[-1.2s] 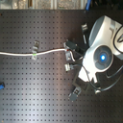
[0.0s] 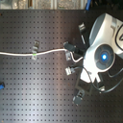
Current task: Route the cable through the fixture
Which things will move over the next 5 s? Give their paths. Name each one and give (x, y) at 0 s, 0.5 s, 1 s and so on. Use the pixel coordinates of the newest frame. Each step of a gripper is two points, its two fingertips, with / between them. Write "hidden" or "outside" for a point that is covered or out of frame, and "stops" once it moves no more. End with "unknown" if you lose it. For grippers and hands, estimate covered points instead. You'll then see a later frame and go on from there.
robot's right gripper: (86, 60)/(87, 59) (91, 56)/(91, 55) (91, 56)/(91, 55) (89, 58)/(90, 57) (87, 58)/(88, 57) (87, 57)/(88, 56) (87, 57)/(88, 56) (86, 56)/(87, 56) (87, 56)/(88, 56) (89, 52)/(90, 53) (89, 51)/(90, 52)

